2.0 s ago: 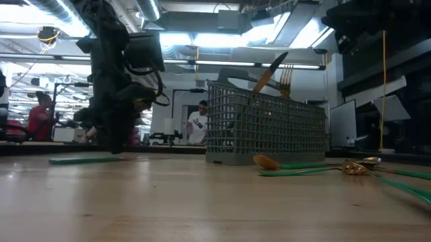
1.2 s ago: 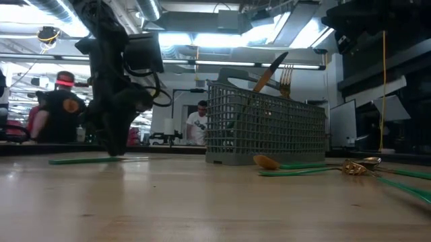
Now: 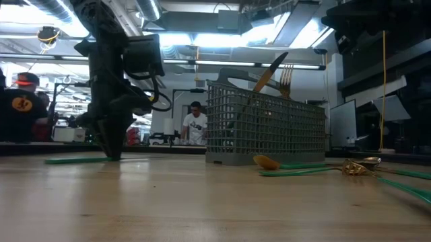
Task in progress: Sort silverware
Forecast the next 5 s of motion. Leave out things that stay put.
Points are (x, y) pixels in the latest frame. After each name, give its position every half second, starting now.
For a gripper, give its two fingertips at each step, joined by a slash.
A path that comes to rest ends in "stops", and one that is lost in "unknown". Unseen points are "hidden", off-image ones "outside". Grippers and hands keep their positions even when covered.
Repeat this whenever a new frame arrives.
green-handled gold knife: (102, 159) (99, 159) (100, 156) (112, 138) (146, 90) (192, 46) (229, 44) (236, 63) (236, 66) (241, 81) (243, 87)
robot's left gripper: (110, 161)/(112, 161) (110, 159)/(112, 159) (111, 157)/(114, 157) (119, 140)/(121, 139) (151, 93)/(153, 90) (207, 15)/(207, 11) (231, 36)/(232, 34) (238, 58)/(239, 57) (237, 62)/(238, 61) (237, 59)/(239, 56) (223, 55)/(225, 49)
robot's right gripper: (329, 8)/(324, 16) (329, 9)/(324, 16) (329, 8)/(324, 16) (329, 8)/(324, 15) (329, 8)/(324, 15) (329, 7)/(324, 15) (329, 8)/(324, 15) (329, 9)/(324, 16) (329, 9)/(324, 16) (332, 18)/(327, 25) (348, 30)/(343, 38)

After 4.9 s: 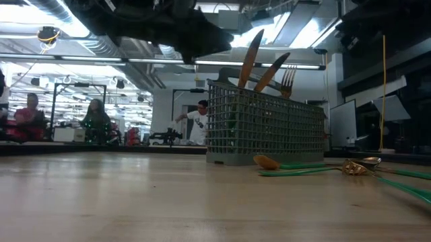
green-handled gold spoon: (321, 169) (321, 169) (321, 169) (321, 169) (321, 169) (321, 169) (321, 169) (321, 169) (321, 169) (314, 149) (307, 98)
robot's left gripper: (231, 47)/(233, 41) (195, 85)/(197, 79) (176, 104)/(175, 99) (164, 121)/(164, 117) stops
robot's right gripper: (344, 17)/(339, 26) (363, 85)/(362, 93) (376, 114)/(377, 121) (371, 124)/(373, 130) (360, 116)/(362, 122) (378, 119)/(381, 125) (376, 137)/(379, 144) (375, 151)/(378, 158) (370, 168)/(373, 173) (361, 151)/(362, 151) (352, 64)/(352, 65)

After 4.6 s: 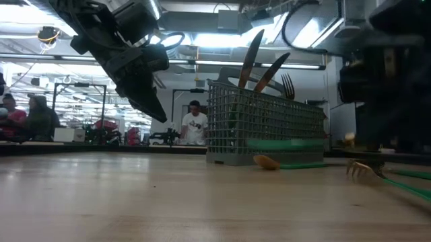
green-handled gold spoon: (312, 144) (305, 86) (299, 28) (290, 36) (275, 67) (267, 91) (265, 115) (262, 124) stops
robot's left gripper: (164, 121)/(163, 118) (165, 121)/(164, 117) (170, 117)/(169, 113) (170, 116)/(169, 113) (152, 109)/(152, 100) (47, 44)/(56, 23) outside outside outside outside outside
robot's right gripper: (359, 139)/(359, 140) (348, 44)/(348, 44) (342, 19)/(342, 20) (321, 9)/(321, 8) (293, 39)/(292, 38) (281, 64)/(281, 63) (281, 67)/(278, 64) (282, 66)/(278, 61) stops

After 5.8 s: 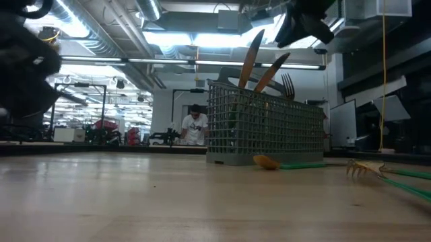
green-handled gold spoon: hidden (71, 56) (153, 28) (235, 15) (258, 48) (272, 66) (273, 80) (267, 123) stops
robot's left gripper: outside (66, 100)/(76, 88) (212, 9)/outside outside (259, 42)/(262, 39) (275, 57)/(277, 56) (276, 56)/(279, 56) (273, 59)/(279, 57) (262, 53)/(268, 49) (225, 61)/(228, 55) (218, 77)/(220, 72)
robot's right gripper: (280, 44)/(278, 39) (287, 32)/(286, 27) (302, 12)/(303, 10) (311, 19)/(312, 21) (321, 25)/(322, 29) (325, 27)/(327, 32) (349, 46)/(352, 51) (359, 66)/(363, 71) (372, 109)/(379, 113) (421, 115)/(427, 122) outside

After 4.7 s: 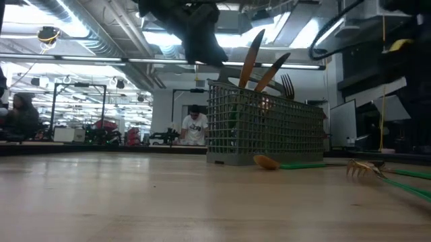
robot's left gripper: (222, 68)/(225, 62) (218, 78)/(220, 73) (219, 77)/(222, 70) (220, 75)/(223, 68) (220, 75)/(223, 68) (220, 75)/(223, 68) (220, 75)/(223, 68) (220, 75)/(223, 68) (220, 75)/(223, 69) (220, 76)/(223, 69) (213, 71)/(214, 65)

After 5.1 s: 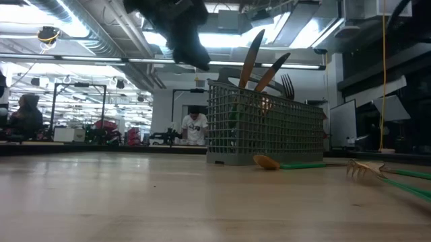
green-handled gold spoon: hidden hidden (349, 40) (322, 22) (291, 19) (279, 56) (269, 99) (267, 109) (265, 119) stops
robot's left gripper: (206, 69)/(208, 62) (187, 77)/(188, 70) (180, 78)/(182, 69) (184, 75)/(185, 67) (184, 75)/(185, 66) (184, 75)/(185, 67) (175, 78)/(176, 67) (43, 70)/(37, 44) outside outside outside
robot's right gripper: outside outside outside outside outside (297, 16)/(297, 16) (278, 44)/(275, 41) (274, 50)/(269, 45) stops

